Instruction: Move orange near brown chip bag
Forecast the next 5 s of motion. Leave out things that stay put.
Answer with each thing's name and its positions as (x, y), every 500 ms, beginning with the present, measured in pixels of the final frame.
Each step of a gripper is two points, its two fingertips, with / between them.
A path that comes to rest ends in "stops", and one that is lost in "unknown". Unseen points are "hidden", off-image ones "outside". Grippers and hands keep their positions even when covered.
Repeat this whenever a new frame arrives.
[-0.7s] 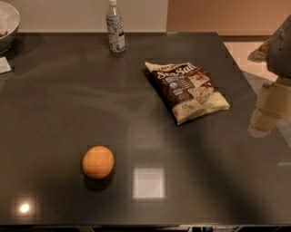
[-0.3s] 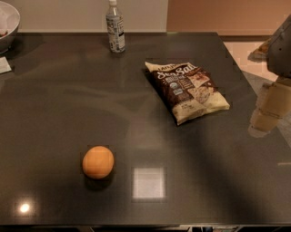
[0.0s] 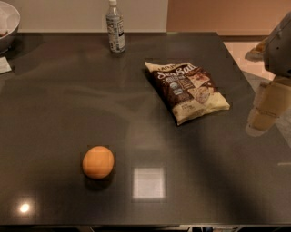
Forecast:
orange: (98, 162) (98, 162) (98, 162) (98, 162) (98, 162) (98, 162) (98, 162) (98, 162) (97, 162) (99, 158) (107, 147)
robot gripper: (253, 133)/(246, 57) (229, 130)/(220, 57) (204, 135)/(191, 63) (177, 144)/(160, 72) (151, 154)/(130, 82) (134, 169)/(106, 97) (121, 182)/(88, 111) (111, 189)/(78, 126) (103, 183)/(81, 140) (101, 174)/(86, 144) (108, 162)/(95, 134)

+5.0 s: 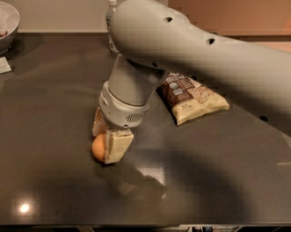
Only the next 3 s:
orange: (107, 147) (120, 128) (133, 109) (143, 97) (145, 99) stops
robot gripper: (108, 162)/(95, 134) (121, 141)/(110, 115) (133, 120)/(126, 97) (143, 107)/(137, 86) (145, 109)/(140, 88) (147, 111)/(142, 86) (151, 115)/(144, 78)

